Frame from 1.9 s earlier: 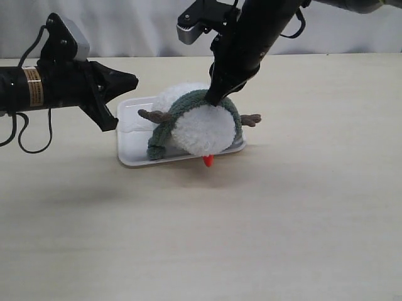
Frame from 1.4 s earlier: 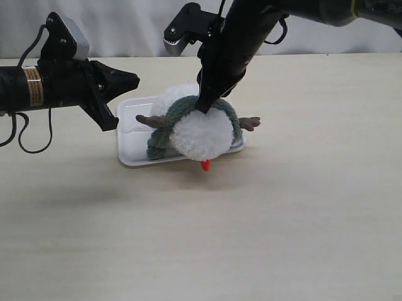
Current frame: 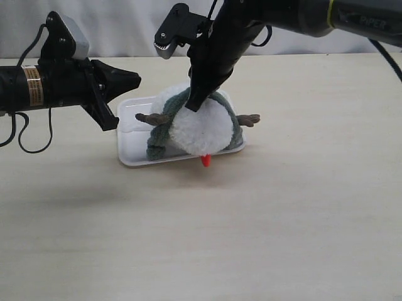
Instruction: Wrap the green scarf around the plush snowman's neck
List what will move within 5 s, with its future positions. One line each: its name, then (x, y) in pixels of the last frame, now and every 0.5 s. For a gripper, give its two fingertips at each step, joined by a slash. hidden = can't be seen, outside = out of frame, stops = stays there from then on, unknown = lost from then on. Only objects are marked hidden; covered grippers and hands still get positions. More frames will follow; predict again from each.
white plush snowman: (197, 120) (200, 118) (200, 120) (199, 121) (199, 121) (196, 116) (193, 111) (191, 104) (189, 96) (188, 91) (188, 90)
green scarf: (188, 120) (189, 118) (189, 120) (189, 116) (189, 116) (187, 112) (186, 107) (186, 104) (183, 101) (184, 99) (184, 98)
white rectangular tray: (178, 127) (178, 127) (178, 127) (178, 127) (178, 127) (178, 123) (177, 118) stops
robot's left gripper: (141, 81)/(141, 81) (141, 81)/(141, 81) (141, 81)/(141, 81) (141, 81)/(141, 81) (141, 81)/(141, 81) (116, 95)/(116, 95) (134, 118)/(134, 118) (133, 134)/(133, 134) (136, 144)/(136, 144) stops
robot's right gripper: (194, 92)/(195, 90) (204, 85)/(205, 83) (202, 90)/(211, 79) (200, 64)/(216, 51) (206, 138)/(209, 131) (199, 120)/(200, 118) (197, 105)/(199, 103) (195, 90)/(196, 88) (186, 73)/(188, 71) (183, 55)/(184, 53) (181, 57)/(183, 56)

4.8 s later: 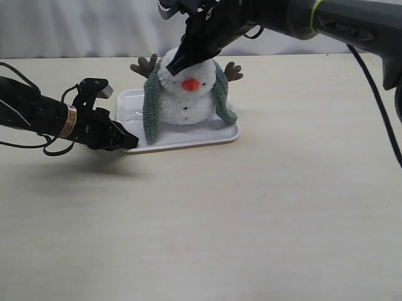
white plush snowman: (187, 89) (188, 92) (189, 95) (182, 97) (175, 97) (171, 92) (171, 92) (170, 90) (165, 85) (158, 79) (154, 75)
green scarf: (184, 98) (184, 98) (184, 98) (173, 96) (164, 94) (163, 90) (163, 90) (163, 89) (159, 85) (157, 85) (154, 86)
white rectangular tray: (177, 117) (177, 117) (177, 117) (165, 114) (155, 110) (153, 109) (153, 109) (152, 109) (150, 109) stops
robot's left gripper: (137, 145)/(137, 145) (137, 144)/(137, 144) (137, 144)/(137, 144) (137, 144)/(137, 144) (137, 145)/(137, 145) (137, 145)/(137, 145) (137, 145)/(137, 145) (138, 145)/(138, 145) (139, 146)/(139, 146) (146, 150)/(146, 150) (146, 149)/(146, 149)
robot's right gripper: (183, 61)/(184, 60) (181, 56)/(183, 55) (179, 52)/(198, 39) (199, 113)/(201, 112) (180, 64)/(182, 63) (174, 54)/(176, 53) (195, 101)/(215, 88) (179, 109)/(208, 87) (182, 82)/(192, 74) (152, 41)/(158, 37) (155, 58)/(159, 55)

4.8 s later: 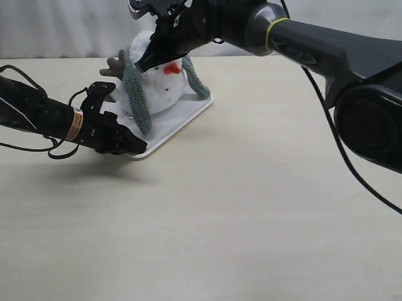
white plush snowman: (155, 75) (153, 76) (151, 76) (150, 76) (151, 78) (129, 49) (134, 46) stops
green scarf: (155, 86) (153, 87) (151, 87) (150, 87) (150, 87) (131, 65) (133, 60) stops
white rectangular tray: (150, 110) (148, 110) (146, 110) (144, 110) (143, 109) (127, 89) stops
robot's left gripper: (146, 150)/(146, 150) (146, 149)/(146, 149) (144, 126)/(144, 126) (113, 51)/(126, 62) (132, 68)/(149, 92) (107, 54)/(132, 68) (104, 59)/(129, 70) (81, 37)/(82, 37) (15, 12)/(15, 12) outside outside
robot's right gripper: (154, 56)/(157, 53) (153, 80)/(176, 60) (132, 60)/(150, 48) (134, 69)/(151, 57) (138, 77)/(157, 62) (142, 74)/(162, 59) (150, 85)/(167, 71) (161, 58)/(162, 56) (208, 8)/(211, 6) outside outside

